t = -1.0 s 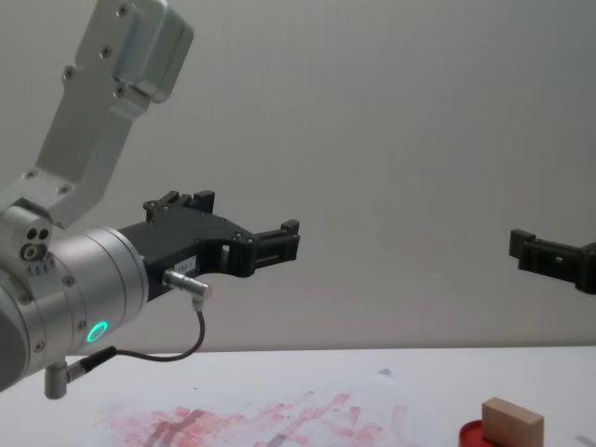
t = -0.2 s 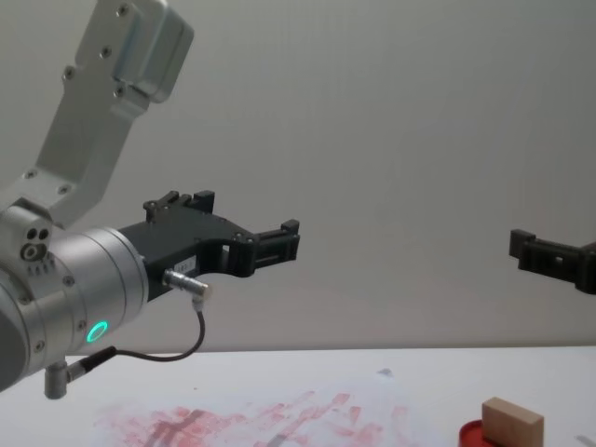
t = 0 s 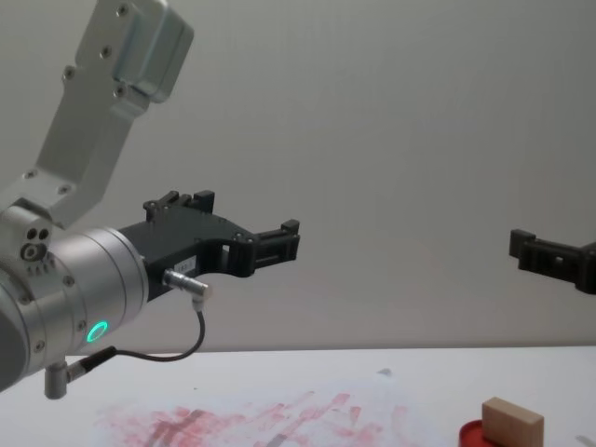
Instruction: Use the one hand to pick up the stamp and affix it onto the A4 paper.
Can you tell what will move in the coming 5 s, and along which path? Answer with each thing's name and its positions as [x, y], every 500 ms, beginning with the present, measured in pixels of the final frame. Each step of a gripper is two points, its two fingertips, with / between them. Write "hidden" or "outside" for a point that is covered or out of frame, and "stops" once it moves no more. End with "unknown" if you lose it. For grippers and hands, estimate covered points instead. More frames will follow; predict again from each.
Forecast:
wooden block stamp: [513, 426] [513, 426] [513, 426] [513, 426] [513, 426] [513, 426] [513, 426] [511, 426] [509, 426] [490, 407] [422, 354]
robot's right gripper: [516, 233]/outside [516, 233]/outside [522, 239]/outside [547, 292]/outside [519, 353]/[593, 333] [487, 394]/[555, 370] [469, 412]/[534, 385] [472, 413]/[516, 394] [487, 408]/[502, 401] [479, 390]/[493, 384] [411, 320]/[425, 313]

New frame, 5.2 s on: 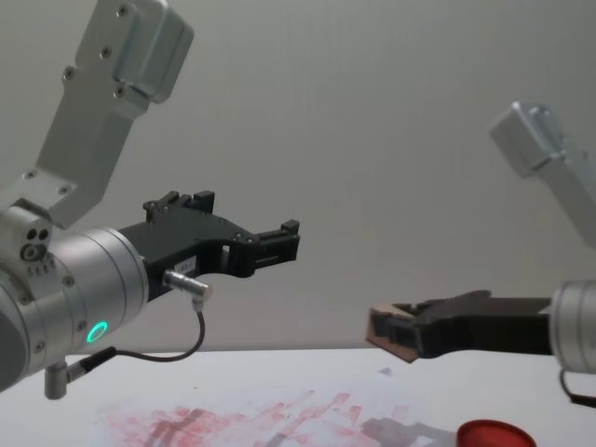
wooden block stamp: [395, 332] [355, 375] [355, 390] [355, 405] [362, 405] [403, 357] [483, 344] [507, 380] [517, 405] [524, 423] [525, 426]
robot's right gripper: [378, 310]/[391, 304] [337, 353]/[349, 346] [329, 400]/[341, 392] [331, 401]/[343, 393] [337, 388]/[350, 381] [381, 329]/[394, 322] [468, 320]/[482, 315] [486, 357]/[500, 351] [501, 395]/[514, 388] [502, 405]/[516, 398] [486, 417]/[527, 394]

